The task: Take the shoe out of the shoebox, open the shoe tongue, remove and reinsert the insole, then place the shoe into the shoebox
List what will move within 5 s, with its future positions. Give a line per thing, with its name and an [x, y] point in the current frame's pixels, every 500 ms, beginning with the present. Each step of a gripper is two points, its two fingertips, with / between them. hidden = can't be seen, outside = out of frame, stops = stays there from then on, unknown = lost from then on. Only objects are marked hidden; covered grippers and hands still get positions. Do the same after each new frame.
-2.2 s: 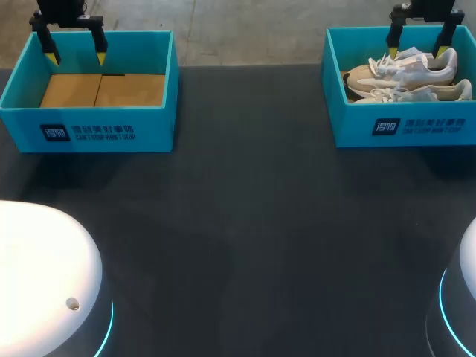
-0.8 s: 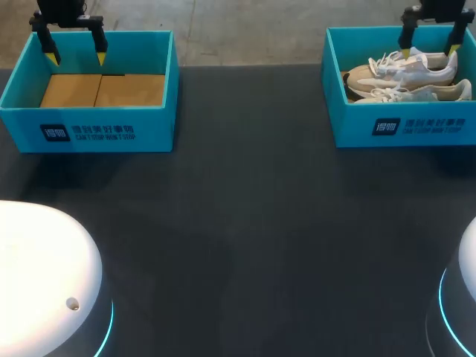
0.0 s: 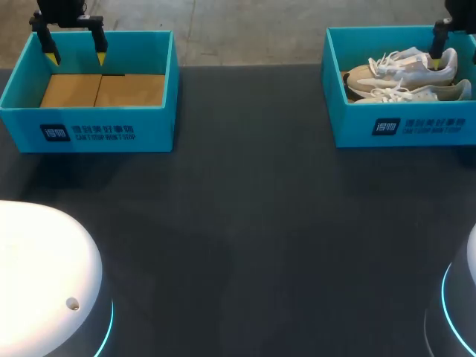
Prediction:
white sneaker: [410, 106] [410, 106] [410, 106] [410, 106] [410, 106] [410, 106] [410, 106] [409, 106] [407, 106] [408, 100] [412, 92]
robot's right gripper: [437, 67]/[473, 63] [444, 79]/outside [454, 88]/outside [453, 96]/outside [451, 99]/outside [451, 105]/[475, 102] [449, 111]/[473, 108] [455, 112]/[469, 110] [458, 110]/[465, 110] [459, 102]/[466, 101] [466, 90]/[473, 89]

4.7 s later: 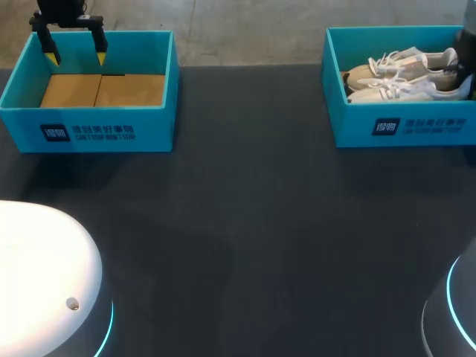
white sneaker: [409, 97] [414, 88] [419, 77] [423, 67] [425, 57] [422, 49] [411, 54] [385, 83] [349, 123] [305, 154] [276, 179]
robot's right gripper: [461, 99]/[468, 98] [469, 84]/[475, 83] [475, 68]/outside outside outside outside outside [449, 89]/[459, 89] [423, 129]/[432, 129] [376, 159]/[385, 160] [345, 185]/[354, 185]

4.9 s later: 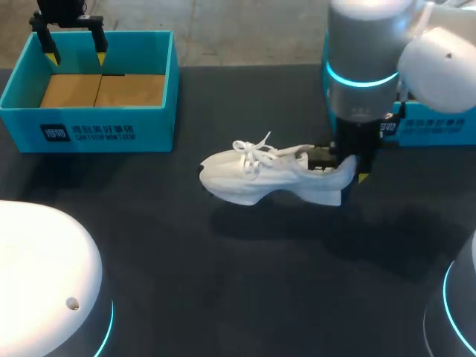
white sneaker: [277, 175] [275, 196] [277, 208] [279, 220] [274, 223] [269, 226] stops
robot's right gripper: [348, 179]/[357, 179] [345, 198]/[353, 198] [352, 209]/[360, 209] [348, 217]/[356, 217] [341, 221]/[349, 220] [335, 223]/[342, 223] [323, 216]/[350, 216] [314, 196]/[356, 196] [323, 175]/[364, 167] [346, 189]/[376, 171] [348, 184]/[375, 167]

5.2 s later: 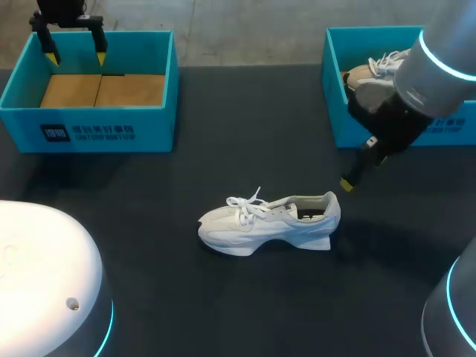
robot's right gripper: [347, 187]/[372, 164] [361, 204]/[370, 174] [366, 206]/[367, 176] [361, 220]/[360, 187] [362, 222]/[358, 189] [351, 225]/[347, 193] [337, 232]/[333, 200] [327, 239]/[322, 206] [321, 237]/[317, 205] [319, 239]/[316, 206] [336, 238]/[333, 205]

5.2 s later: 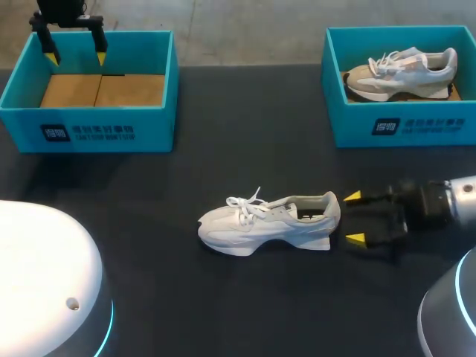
robot's right gripper: [349, 238]/[347, 205] [367, 236]/[364, 203] [371, 234]/[366, 201] [365, 236]/[361, 203] [345, 241]/[341, 207] [337, 238]/[333, 205] [334, 236]/[330, 203] [327, 237]/[324, 204] [319, 236]/[317, 204] [312, 238]/[309, 206] [308, 238]/[305, 206]

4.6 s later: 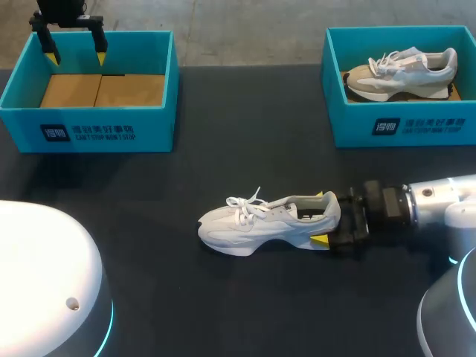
robot's left gripper: [61, 62]/[100, 61] [61, 62]/[100, 61] [61, 62]/[100, 61] [61, 62]/[100, 61] [88, 69]/[129, 64] [133, 104]/[175, 102] [164, 127]/[207, 126] [181, 143]/[225, 142] [189, 146]/[232, 145] [223, 158]/[266, 164] [250, 181]/[292, 189]

